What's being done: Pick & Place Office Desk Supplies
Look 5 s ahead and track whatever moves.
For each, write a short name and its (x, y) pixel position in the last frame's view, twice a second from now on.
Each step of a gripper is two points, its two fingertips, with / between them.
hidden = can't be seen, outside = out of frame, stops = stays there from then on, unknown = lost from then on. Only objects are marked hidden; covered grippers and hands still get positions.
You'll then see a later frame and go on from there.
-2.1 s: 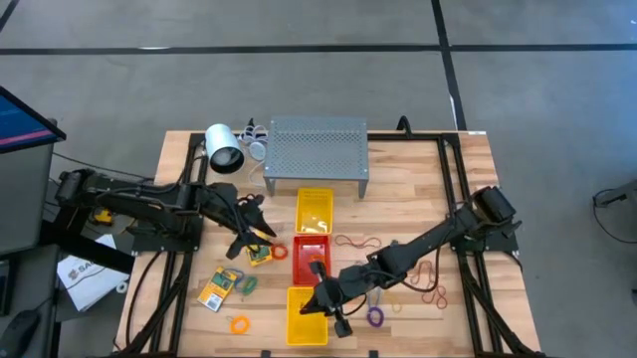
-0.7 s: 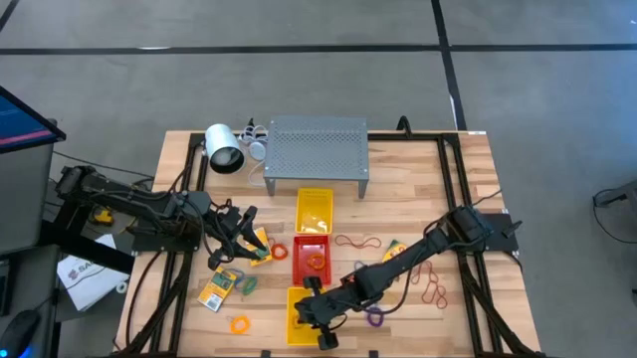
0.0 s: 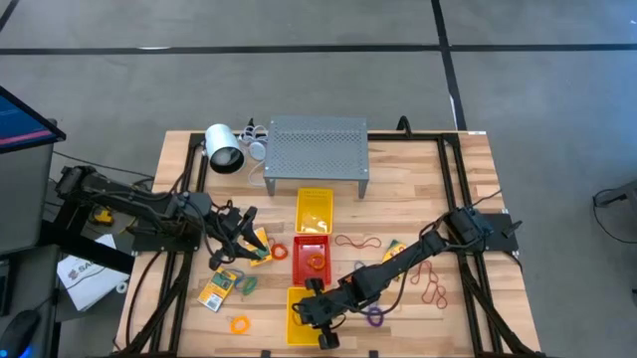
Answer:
robot's left gripper: (267, 251)/(262, 259) (268, 249)/(263, 257) (267, 249)/(263, 257) (267, 250)/(263, 257) (267, 250)/(263, 257) (266, 249)/(261, 257) (250, 242)/(243, 251) (244, 239)/(238, 248) (244, 238)/(237, 247) (253, 242)/(247, 250) (271, 243)/(267, 251)
robot's right gripper: (303, 324)/(303, 324) (303, 326)/(303, 326) (304, 329)/(303, 327) (304, 330)/(302, 322) (305, 330)/(303, 313) (307, 327)/(303, 310) (314, 303)/(309, 284) (344, 302)/(336, 280) (398, 288)/(388, 265) (423, 280)/(411, 261) (400, 269)/(391, 254)

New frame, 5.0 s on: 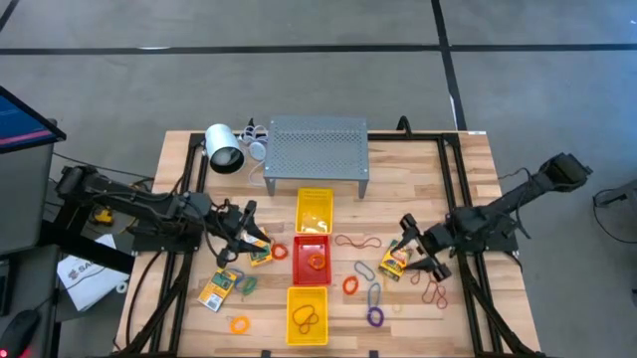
robot's left gripper: (271, 243)/(267, 251) (272, 240)/(268, 248) (272, 236)/(271, 244) (264, 251)/(264, 259) (262, 262)/(263, 270) (262, 263)/(265, 271) (262, 261)/(265, 269) (256, 267)/(258, 275) (255, 262)/(258, 270) stops
robot's right gripper: (400, 269)/(391, 254) (386, 228)/(381, 218) (381, 227)/(377, 218) (382, 233)/(378, 224) (382, 232)/(377, 223) (384, 242)/(379, 232) (386, 248)/(380, 238) stops

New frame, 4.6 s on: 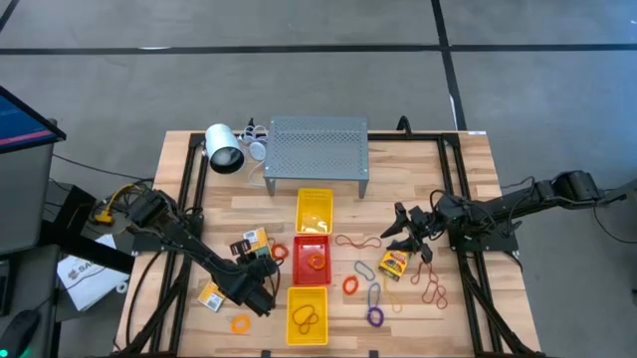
robot's left gripper: (256, 261)/(258, 269) (256, 261)/(258, 267) (256, 264)/(257, 266) (256, 265)/(256, 265) (259, 258)/(259, 258) (266, 262)/(266, 262) (264, 269)/(267, 278) (263, 264)/(268, 277) (301, 285)/(303, 299) (316, 318)/(313, 337) (272, 353)/outside

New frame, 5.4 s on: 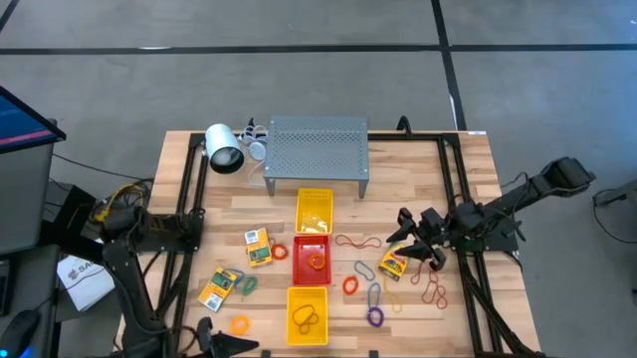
robot's left gripper: (261, 342)/(265, 356) (281, 319)/(282, 335) (264, 282)/(266, 296) (259, 270)/(262, 281) (262, 263)/(265, 274) (260, 255)/(263, 266) (260, 256)/(263, 265) (261, 259)/(263, 263) (261, 262)/(261, 263) (264, 260)/(264, 260) (260, 251)/(260, 251)
robot's right gripper: (393, 252)/(386, 242) (385, 257)/(379, 247) (380, 260)/(375, 250) (379, 262)/(374, 251) (379, 262)/(374, 251) (377, 257)/(372, 245) stops

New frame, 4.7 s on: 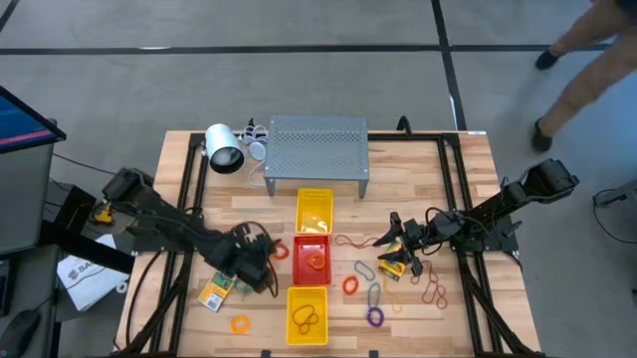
yellow crayon box: hidden (263, 248) (270, 236) (290, 221) (309, 212) (316, 211) stops
robot's left gripper: (264, 255)/(264, 256) (259, 249)/(259, 249) (262, 236)/(262, 236) (282, 213)/(282, 213) (304, 205)/(304, 206) (313, 205)/(313, 205) (314, 204)/(314, 205) (313, 206)/(313, 207) (314, 205)/(314, 208) (313, 204)/(313, 211) (310, 204)/(310, 214)
robot's right gripper: (376, 257)/(372, 246) (372, 260)/(367, 248) (367, 260)/(363, 248) (364, 253)/(361, 241) (362, 245)/(359, 234) stops

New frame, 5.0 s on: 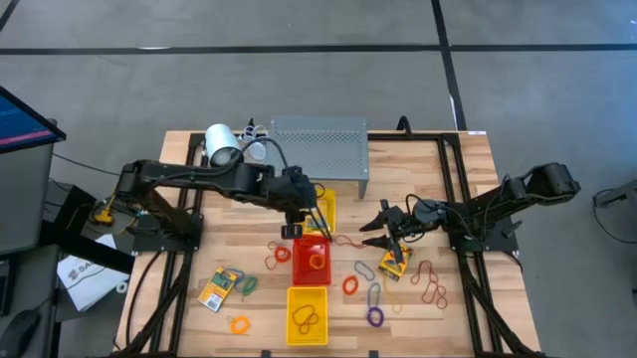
robot's left gripper: (310, 204)/(310, 214) (283, 215)/(284, 226) (266, 235)/(267, 245) (265, 249)/(267, 258) (270, 253)/(271, 262) (272, 252)/(273, 261) (273, 254)/(274, 262) (271, 253)/(273, 261) (269, 251)/(271, 259) stops
robot's right gripper: (361, 242)/(359, 231) (361, 241)/(358, 230) (365, 252)/(361, 241) (367, 258)/(363, 247) stops

